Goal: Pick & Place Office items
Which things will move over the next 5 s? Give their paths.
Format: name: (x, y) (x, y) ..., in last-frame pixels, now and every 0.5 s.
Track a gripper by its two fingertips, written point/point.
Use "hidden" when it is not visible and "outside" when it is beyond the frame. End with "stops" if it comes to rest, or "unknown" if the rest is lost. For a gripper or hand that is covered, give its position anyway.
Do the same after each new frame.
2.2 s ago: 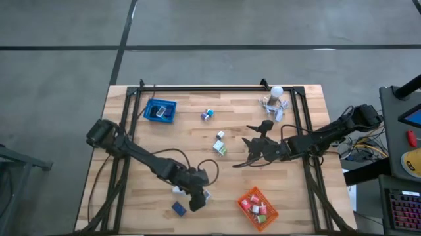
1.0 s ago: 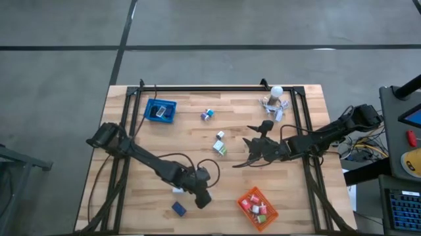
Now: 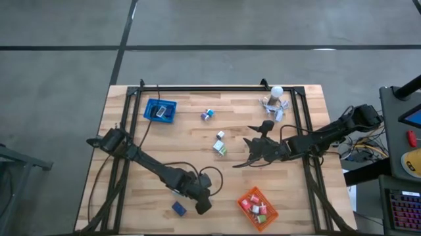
small clear box of clips: hidden hidden hidden hidden hidden hidden hidden hidden (186, 151) (176, 129) (170, 112)
robot's left gripper: (201, 191)/(207, 202) (202, 192)/(207, 204) (201, 191)/(205, 200) (202, 192)/(204, 198) (203, 193)/(204, 199) (206, 192)/(207, 198) (206, 186)/(207, 192) (199, 170)/(200, 175) (187, 146)/(189, 152) (176, 126)/(179, 131) (172, 110)/(175, 114)
robot's right gripper: (244, 137)/(248, 126) (244, 137)/(248, 126) (244, 137)/(249, 126) (245, 136)/(249, 125) (245, 136)/(249, 125) (245, 136)/(249, 125) (244, 137)/(249, 126) (244, 138)/(248, 126) (242, 142)/(245, 130) (234, 160)/(234, 146) (235, 163)/(233, 149)

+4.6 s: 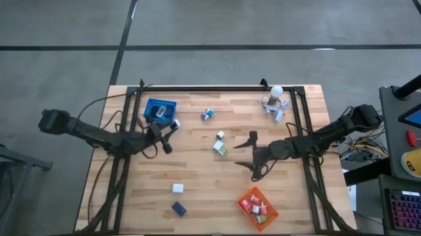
small clear box of clips: (174, 125) (170, 109) (164, 105) hidden hidden hidden hidden hidden hidden hidden hidden
robot's left gripper: (175, 123)/(178, 127) (171, 108)/(174, 111) (164, 103)/(168, 106) (163, 106)/(167, 109) (166, 105)/(170, 107) (165, 102)/(172, 107) (167, 99)/(174, 105) (182, 106)/(186, 115) (189, 110)/(193, 120) (194, 113)/(198, 123) (195, 115)/(198, 125)
robot's right gripper: (234, 162)/(233, 148) (234, 161)/(233, 148) (235, 155)/(234, 142) (235, 155)/(234, 142) (235, 155)/(234, 142) (235, 155)/(234, 142) (235, 155)/(234, 142) (234, 155)/(234, 142) (233, 147)/(234, 134) (231, 149)/(232, 137) (220, 159)/(222, 147)

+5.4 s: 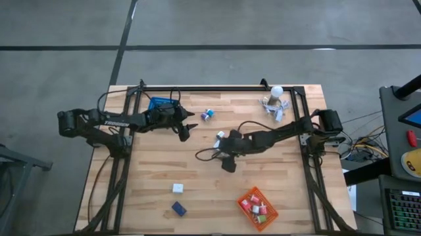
green thread spool: hidden (222, 151) (222, 151) (222, 151) (221, 152) (220, 152) hidden (214, 168) (221, 184) (239, 193) (252, 199)
robot's right gripper: (220, 158)/(223, 147) (222, 154)/(225, 144) (221, 156)/(224, 146) (220, 158)/(224, 148) (221, 155)/(223, 148) (221, 156)/(223, 149) (219, 160)/(220, 153) (208, 174)/(208, 165) (218, 188)/(216, 179) (238, 197)/(237, 187) (252, 205)/(252, 196)

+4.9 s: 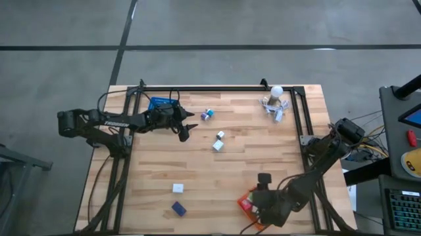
green thread spool: (251, 198) (255, 201) hidden hidden hidden hidden (260, 207) stops
robot's right gripper: (250, 202)/(250, 193) (256, 210)/(255, 201) (257, 211)/(256, 202) (258, 211)/(257, 202) (255, 216)/(255, 201) (240, 198)/(239, 184) (227, 171)/(226, 158) (227, 152)/(224, 141) (222, 151)/(217, 140) (221, 153)/(215, 144) (219, 153)/(214, 144)

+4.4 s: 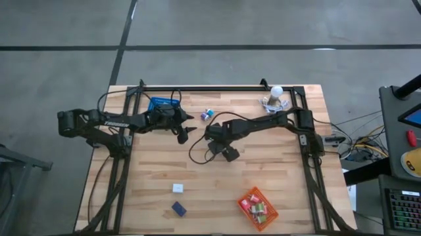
robot's right gripper: (222, 154)/(216, 144) (219, 153)/(213, 144) (218, 155)/(215, 150) (215, 159)/(213, 153) (213, 159)/(210, 153) (205, 158)/(203, 152) (202, 158)/(201, 152) (221, 171)/(220, 164) (238, 191)/(237, 183) (246, 207)/(244, 199) (251, 208)/(250, 201)

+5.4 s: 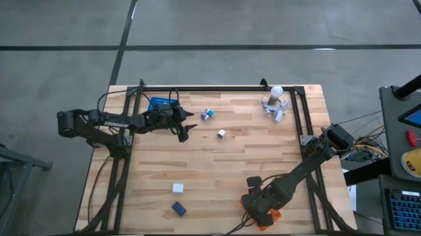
robot's right gripper: (252, 208)/(250, 200) (252, 211)/(250, 197) (245, 202)/(243, 188) (234, 167)/(232, 155) (233, 149)/(229, 137) (229, 139)/(224, 129) (227, 138)/(222, 128) (226, 141)/(221, 132) (223, 139)/(218, 131) (222, 139)/(219, 134) (223, 140)/(220, 135)

